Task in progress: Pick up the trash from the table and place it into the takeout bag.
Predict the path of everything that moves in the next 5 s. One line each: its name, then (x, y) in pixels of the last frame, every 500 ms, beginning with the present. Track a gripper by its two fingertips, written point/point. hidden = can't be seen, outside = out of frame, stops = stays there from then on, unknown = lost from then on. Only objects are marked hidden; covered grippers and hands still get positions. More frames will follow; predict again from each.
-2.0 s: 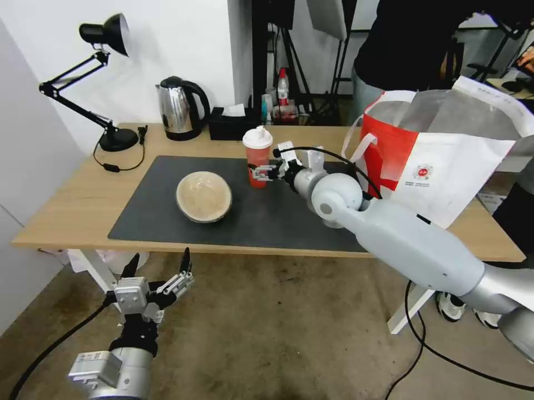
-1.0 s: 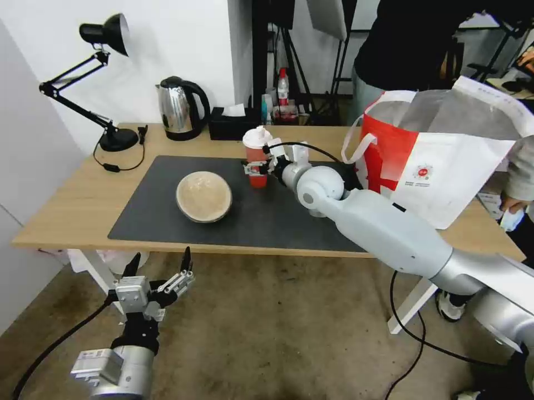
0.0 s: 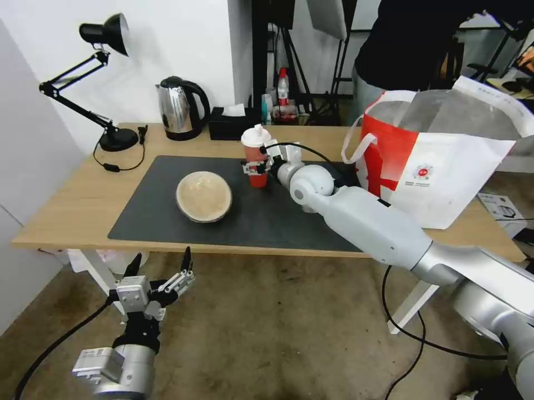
red drink cup with white lid: (257, 156) (256, 155) (258, 150) (300, 100) (360, 51) (412, 65) (450, 78) (454, 94) (440, 118) (430, 135) hidden
robot's right gripper: (269, 153)/(242, 162) (260, 156)/(242, 161) (258, 151)/(250, 153) (294, 101)/(293, 101) (368, 39)/(367, 40) (417, 66)/(415, 66) (447, 82)/(445, 83) (448, 99)/(446, 99) (445, 117)/(427, 118) (460, 121)/(419, 125) (469, 109)/(424, 114)

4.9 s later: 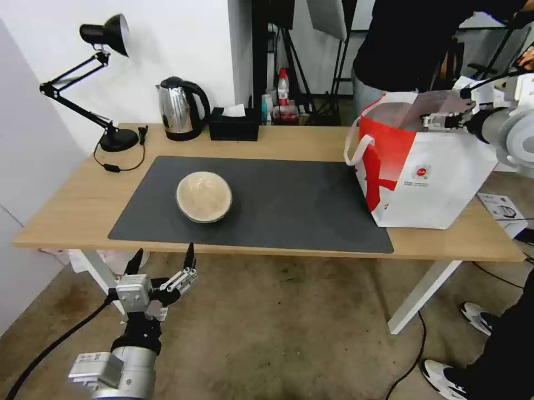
robot's right gripper: (466, 110)/(422, 115) (479, 86)/(431, 90) (477, 33)/(419, 38) (435, 102)/(379, 109) (425, 157)/(372, 162) (426, 213)/(376, 210) (419, 233)/(369, 229) (416, 239)/(367, 235) (409, 251)/(360, 248) (406, 256)/(357, 254) (404, 259)/(356, 257)

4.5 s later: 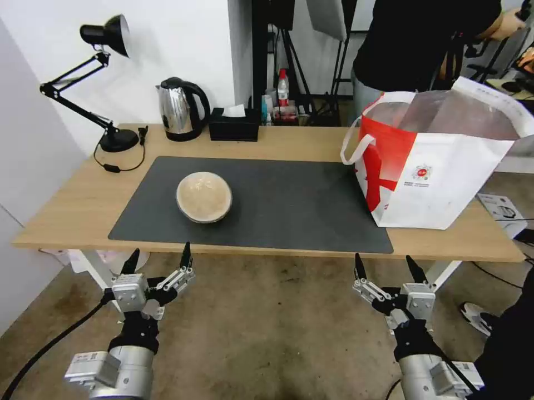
robot's left gripper: (140, 251)/(188, 244) (140, 251)/(187, 244) (140, 251)/(187, 244) (138, 244)/(183, 236) (143, 229)/(177, 214) (150, 228)/(170, 201) (148, 230)/(169, 203) (150, 216)/(175, 190) (154, 207)/(179, 183) (167, 212)/(194, 190) (180, 208)/(207, 188)

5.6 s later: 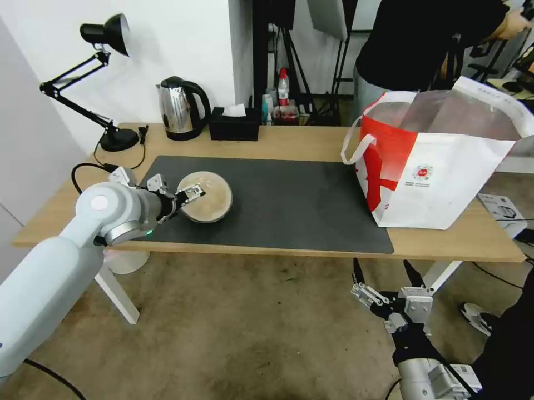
beige takeout bowl: (204, 198) (204, 198) (205, 197) (210, 194) (215, 191) (220, 182) (238, 130) (288, 67) (322, 51) (366, 45) (393, 59)
robot's left gripper: (178, 214)/(205, 194) (187, 217)/(213, 198) (196, 217)/(221, 198) (200, 215)/(217, 202) (209, 206)/(212, 204) (212, 192)/(212, 192) (227, 139)/(227, 139) (283, 72)/(283, 72) (309, 63)/(310, 63) (353, 57)/(354, 57) (379, 73)/(379, 72)

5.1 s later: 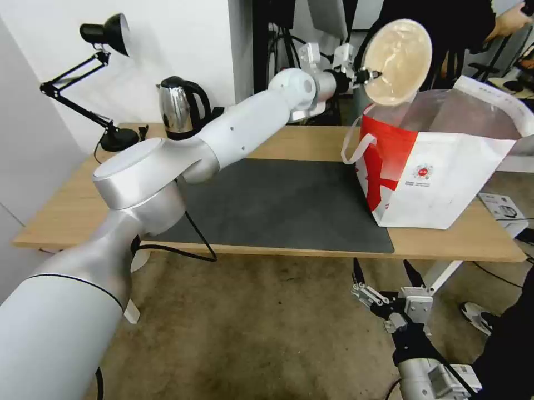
beige takeout bowl: (397, 62) (398, 90) hidden hidden hidden hidden hidden hidden hidden hidden hidden
robot's left gripper: (381, 77)/(381, 77) (382, 107)/(382, 107) (378, 114)/(378, 114) (381, 111)/(391, 110) (372, 107)/(400, 104) (388, 39)/(429, 28) outside (193, 48)/(233, 62) (159, 112)/(204, 126) (126, 174)/(178, 180) (107, 226)/(161, 222)

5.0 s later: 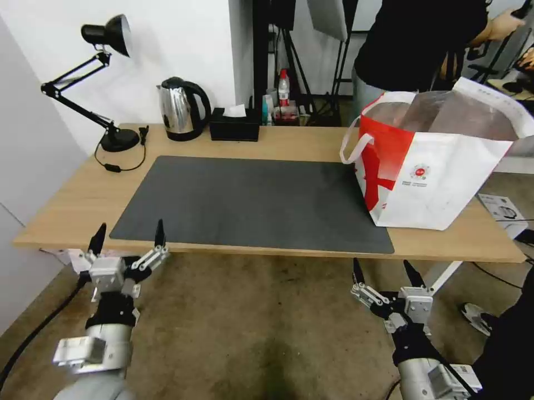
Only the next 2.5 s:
robot's left gripper: (107, 226)/(161, 222) (122, 246)/(172, 243) (141, 262)/(188, 259) stops

